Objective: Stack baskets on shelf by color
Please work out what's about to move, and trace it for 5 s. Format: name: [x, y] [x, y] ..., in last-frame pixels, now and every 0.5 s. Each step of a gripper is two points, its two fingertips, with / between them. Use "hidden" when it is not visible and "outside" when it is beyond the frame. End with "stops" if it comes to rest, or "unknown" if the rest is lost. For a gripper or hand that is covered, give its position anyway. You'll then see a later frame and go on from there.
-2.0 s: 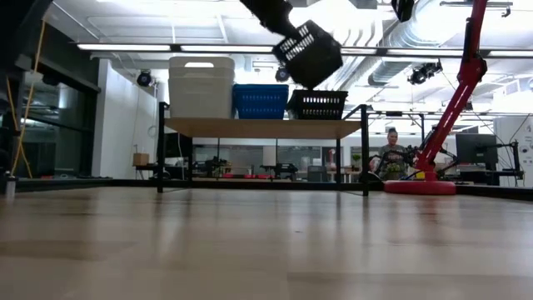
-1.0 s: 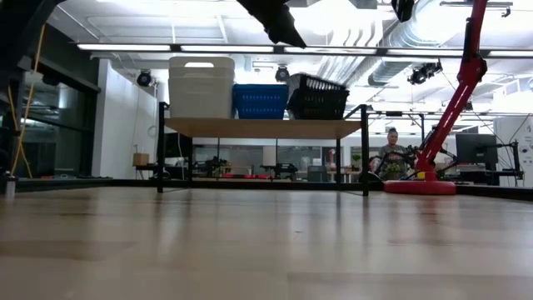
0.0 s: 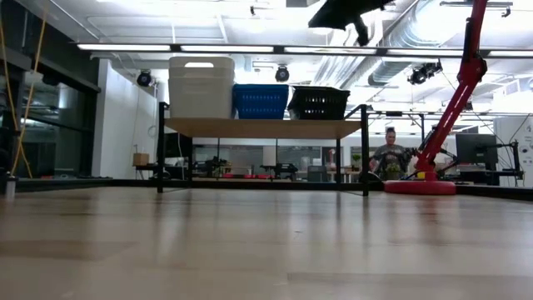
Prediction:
robot's left gripper: outside outside outside outside outside outside outside outside outside outside [128, 26]/[128, 26]
robot's right gripper: [309, 23]/[309, 23] [300, 62]/[300, 62] [299, 85]/[299, 85] [299, 73]/[299, 73] [294, 89]/[294, 89] [317, 64]/[317, 64] [355, 83]/[355, 83] [342, 96]/[342, 96] [350, 63]/[350, 63] [333, 16]/[333, 16] [338, 3]/[338, 3]

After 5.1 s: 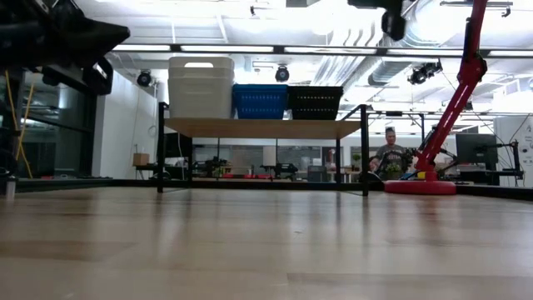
robot's right gripper: [347, 2]/[347, 2] [405, 3]/[405, 3] [427, 29]/[427, 29] [426, 73]/[426, 73] stops

